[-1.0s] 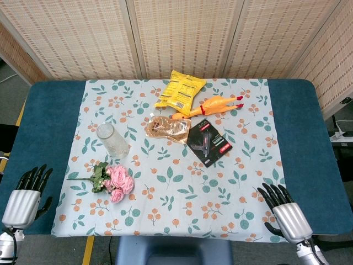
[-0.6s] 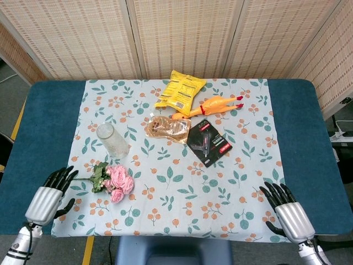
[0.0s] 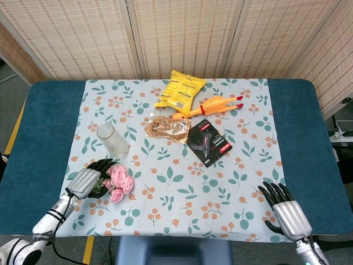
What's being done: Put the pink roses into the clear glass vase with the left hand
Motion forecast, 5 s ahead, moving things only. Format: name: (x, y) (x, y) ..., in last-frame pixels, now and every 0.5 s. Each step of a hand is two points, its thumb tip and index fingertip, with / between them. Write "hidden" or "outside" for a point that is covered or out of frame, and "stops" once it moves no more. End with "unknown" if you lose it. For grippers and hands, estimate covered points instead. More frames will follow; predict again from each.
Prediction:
pink rose bouquet: (111, 181) (111, 182) (112, 181) (87, 160) (74, 111) (89, 82) (109, 88) (116, 96) (116, 108) (116, 116) (108, 124)
left robot hand: (105, 190)/(116, 163) (106, 190)/(113, 168) (108, 190)/(111, 171) (81, 176)/(80, 161) (77, 130)/(68, 115) (91, 103)/(81, 89) (109, 105)/(100, 90) (114, 112)/(106, 95) (115, 124)/(106, 100) (112, 136)/(108, 96) (105, 145)/(100, 101)

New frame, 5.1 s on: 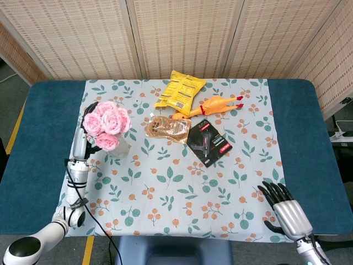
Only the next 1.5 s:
pink rose bouquet: (106, 126) (92, 132) stops
left robot hand: (103, 147)/(99, 102) (97, 150)/(86, 107) (93, 151)/(74, 126) (66, 189)/(63, 160)

